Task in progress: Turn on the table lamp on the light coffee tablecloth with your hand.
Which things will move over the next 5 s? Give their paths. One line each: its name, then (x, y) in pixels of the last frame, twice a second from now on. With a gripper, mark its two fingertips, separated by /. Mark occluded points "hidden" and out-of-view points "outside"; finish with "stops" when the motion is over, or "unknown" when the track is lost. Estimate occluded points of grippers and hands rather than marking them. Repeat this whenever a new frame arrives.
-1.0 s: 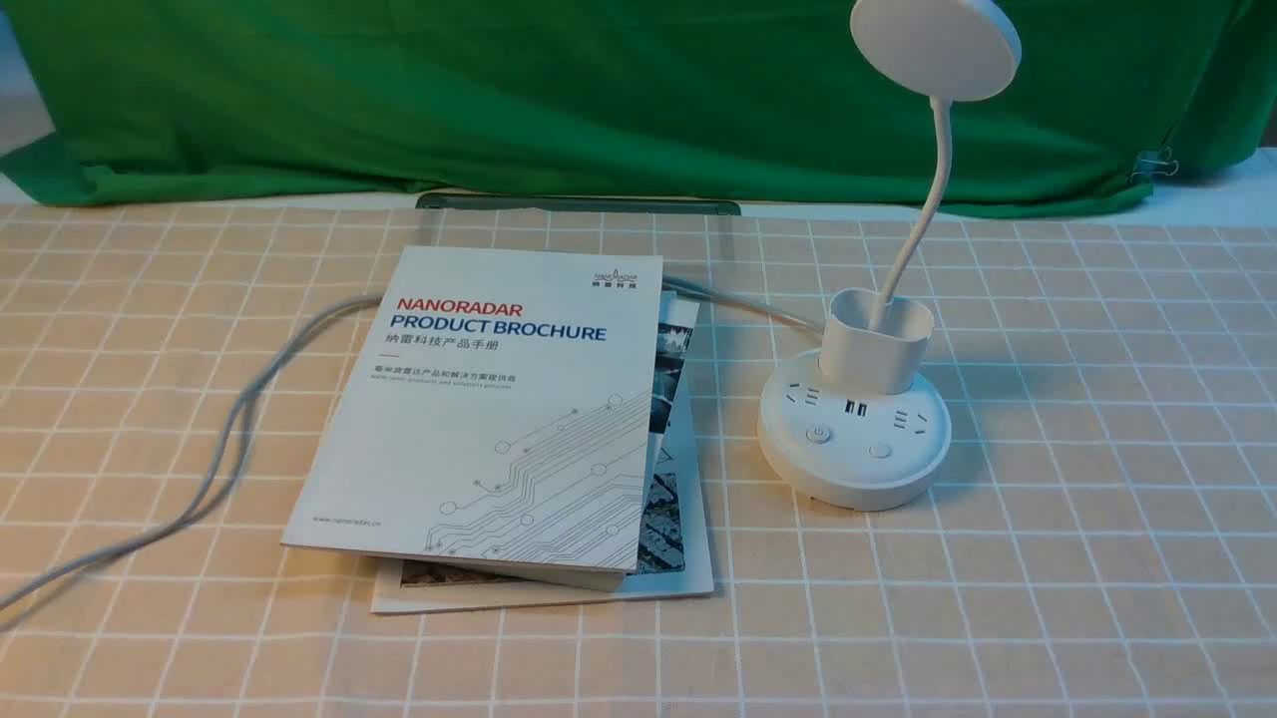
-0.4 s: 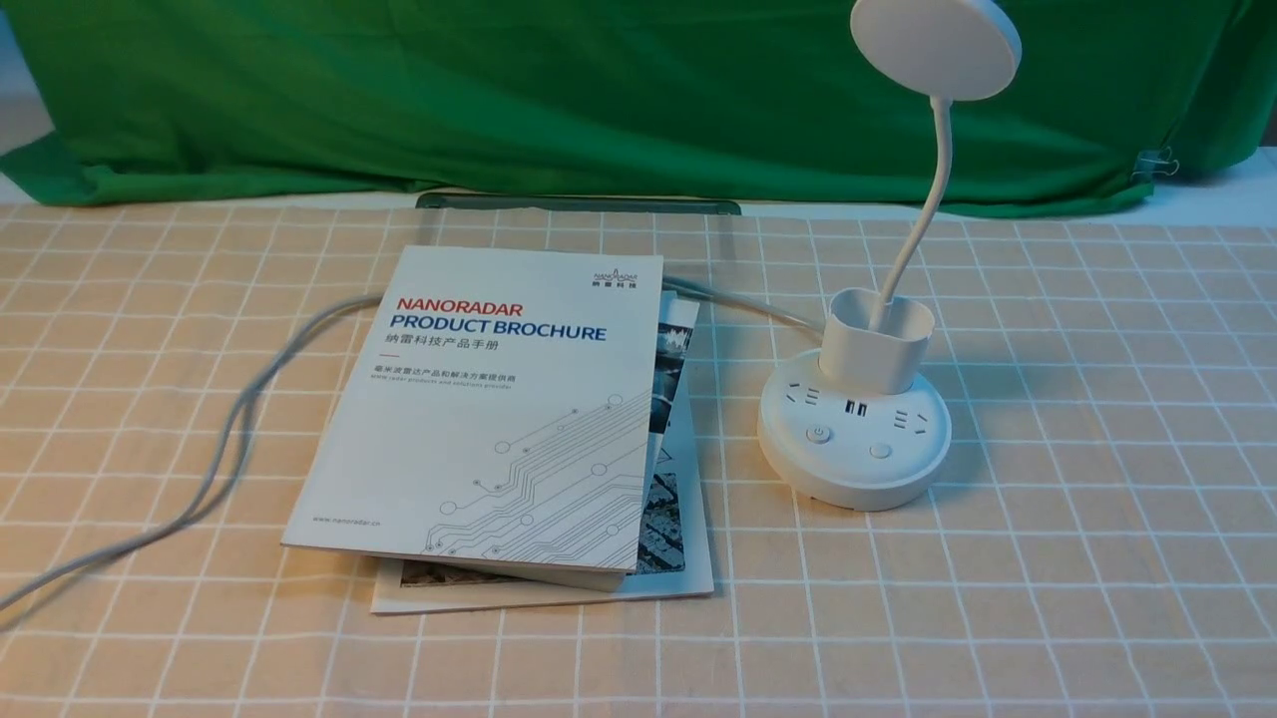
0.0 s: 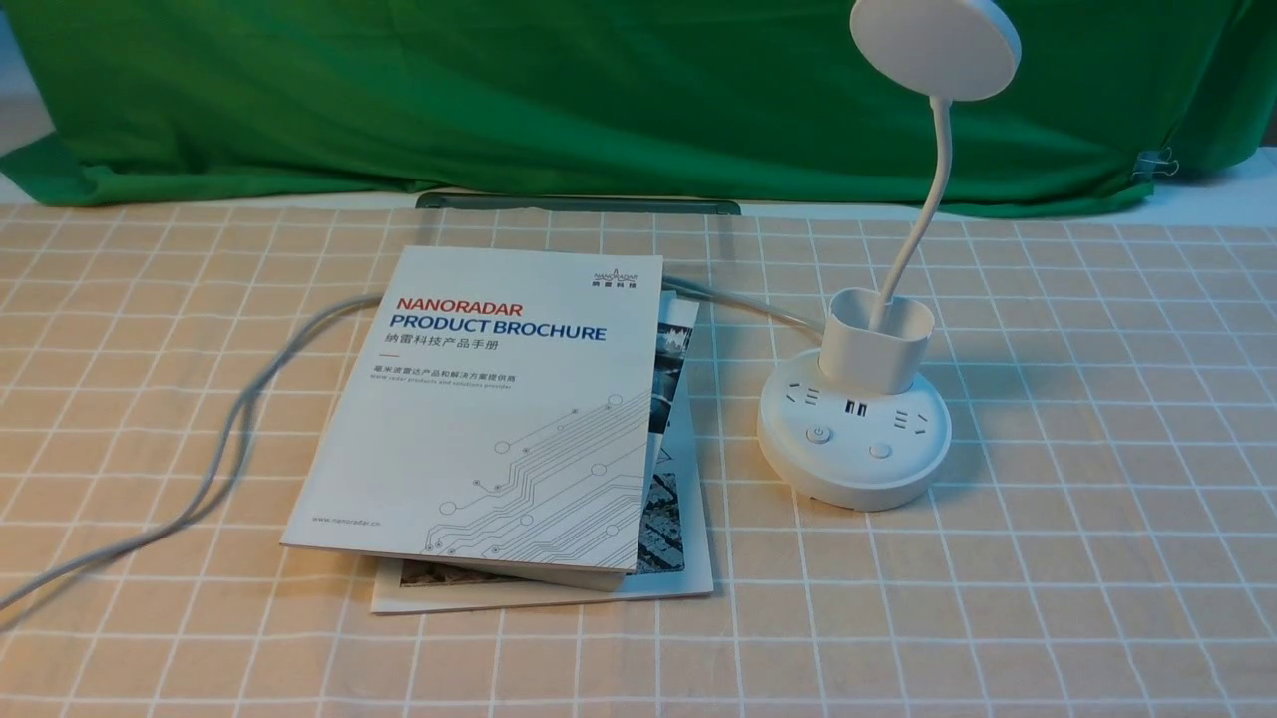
robot's right gripper: outside outside outside outside outside (1047, 422)/(1050, 418) (908, 413)/(911, 410) (899, 421)/(902, 419) (897, 423)/(900, 420) (887, 439)/(890, 437) (874, 446)/(877, 444)

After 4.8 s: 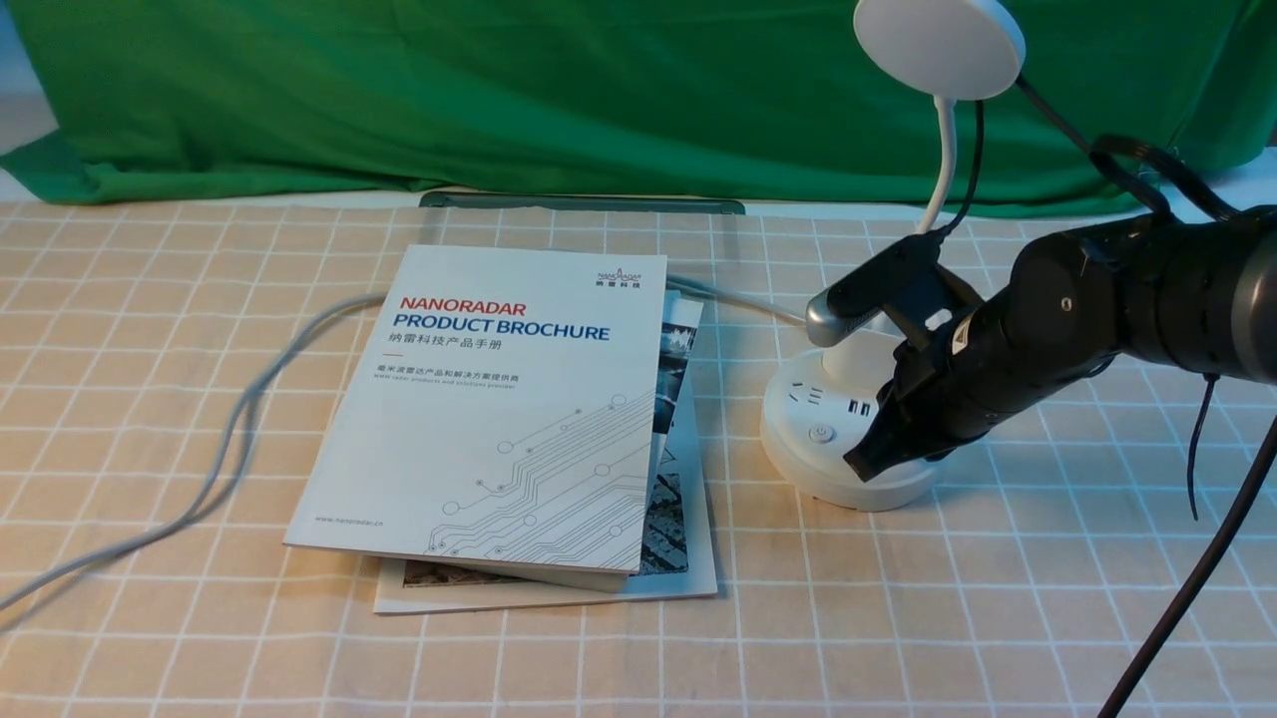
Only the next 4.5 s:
robot's right gripper: (881, 442)/(885, 439) (888, 447)/(892, 444) (1123, 385)/(1128, 382) outside outside outside outside outside stops

